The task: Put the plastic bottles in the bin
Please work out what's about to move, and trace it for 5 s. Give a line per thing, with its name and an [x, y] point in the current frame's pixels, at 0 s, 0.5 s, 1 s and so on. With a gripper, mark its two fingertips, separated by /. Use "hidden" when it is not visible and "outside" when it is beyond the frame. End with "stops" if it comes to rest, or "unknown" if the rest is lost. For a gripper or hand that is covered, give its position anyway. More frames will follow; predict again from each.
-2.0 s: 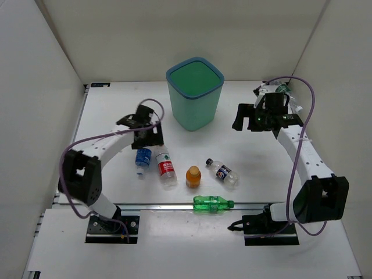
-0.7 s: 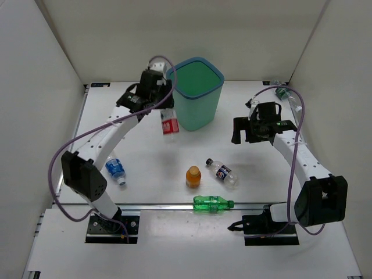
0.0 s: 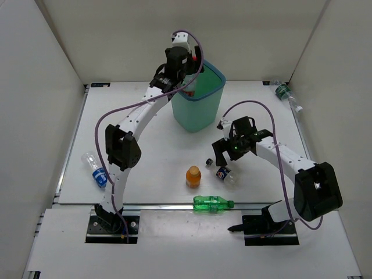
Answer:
clear bottle with blue label: [96, 172] hidden [101, 176] [101, 176] [101, 177] [102, 177] [101, 179] [117, 156] [151, 104] [185, 52] [191, 86]
small bottle with black cap: [223, 172] [223, 172] [223, 167] [217, 104] [205, 72] hidden hidden hidden hidden hidden hidden
robot's left gripper: [183, 61]/[202, 60] [168, 62]/[190, 61] [104, 146]/[120, 134] [91, 171]/[106, 156] [89, 182]/[101, 164] [89, 185]/[100, 168] [91, 188]/[101, 172] [94, 167]/[102, 157] [135, 63]/[148, 57] [181, 51]/[195, 49] [187, 62]/[207, 63]
robot's right gripper: [217, 164]/[232, 155] [214, 170]/[227, 159] [214, 168]/[222, 161] [216, 102]/[226, 94] [193, 70]/[202, 62] [188, 72]/[202, 58] [228, 66]/[247, 57] [244, 82]/[266, 76] [250, 124]/[270, 125] [248, 136]/[266, 139] [248, 138]/[267, 140]

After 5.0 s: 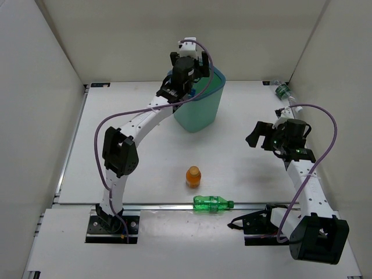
orange bottle: [194, 177] [194, 177] [194, 177] [194, 177] [195, 159] [207, 114] hidden hidden hidden hidden hidden
green bottle: [213, 203] [213, 203] [213, 203] [213, 203] [213, 203] [213, 203] [213, 203] [213, 203] [213, 203] [206, 178] [195, 127]
robot's left gripper: [186, 62]/[206, 62] [182, 85]/[202, 86] [179, 152]/[196, 160] [184, 164]/[200, 176] [188, 165]/[197, 171] [198, 111]/[209, 116] [178, 68]/[197, 71] [149, 70]/[173, 70] [115, 154]/[137, 150] [108, 163]/[129, 157] [117, 166]/[137, 161]
robot's right gripper: [248, 138]/[267, 140] [241, 140]/[260, 139] [235, 161]/[255, 159] [241, 160]/[261, 161] [239, 160]/[259, 161] [226, 168]/[244, 162] [218, 173]/[233, 163] [204, 196]/[212, 178] [203, 210]/[206, 189] [206, 205]/[209, 194] [184, 121]/[193, 110]

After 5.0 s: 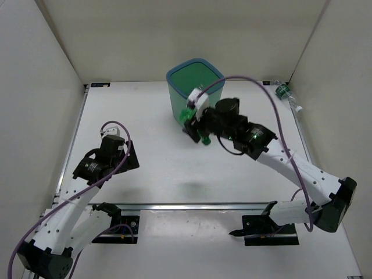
green bottle: [194, 125] [192, 69] [185, 87] [189, 90] stops
clear bottle with green label: [286, 95] [286, 95] [286, 95] [286, 95] hidden [285, 95] [280, 92] [266, 44] [189, 45] [196, 66] [189, 74]
robot's left gripper: [116, 167]/[136, 161] [125, 166]/[145, 161] [125, 166]/[144, 160] [128, 151]/[146, 145] [128, 155]/[146, 148] [128, 155]/[146, 147] [121, 150]/[139, 142] [117, 148]/[135, 139] [123, 145]/[141, 138] stops
robot's right gripper: [183, 129]/[192, 117] [183, 64]/[194, 55] [197, 63]/[215, 51] [272, 74]/[293, 69] [278, 99]/[297, 94] [282, 99]/[298, 95] [277, 96]/[288, 94] [262, 51]/[270, 48] [188, 59]/[192, 54] [191, 69]/[202, 62] [216, 80]/[233, 74]

